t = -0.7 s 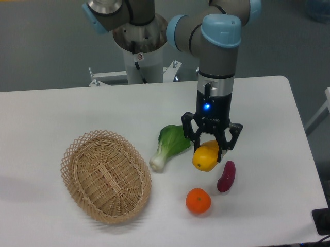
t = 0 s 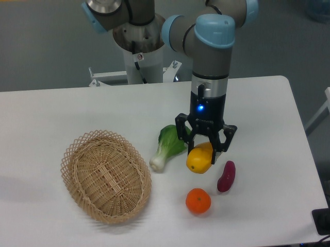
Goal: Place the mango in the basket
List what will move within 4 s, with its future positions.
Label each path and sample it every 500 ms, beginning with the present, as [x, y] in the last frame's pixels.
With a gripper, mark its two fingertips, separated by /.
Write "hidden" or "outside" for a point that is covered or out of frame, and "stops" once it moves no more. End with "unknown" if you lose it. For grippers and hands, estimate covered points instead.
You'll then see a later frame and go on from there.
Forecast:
yellow mango: [201, 158] [171, 166] [141, 174] [124, 172] [106, 170] [97, 171] [97, 175] stops
gripper: [211, 162]/[196, 157] [192, 165]/[177, 161] [150, 176]/[136, 173] [109, 183]/[98, 179] [99, 179]/[89, 172] [99, 177]/[84, 165] [104, 183]/[82, 169] [147, 191]/[118, 181] [219, 161]/[187, 148]

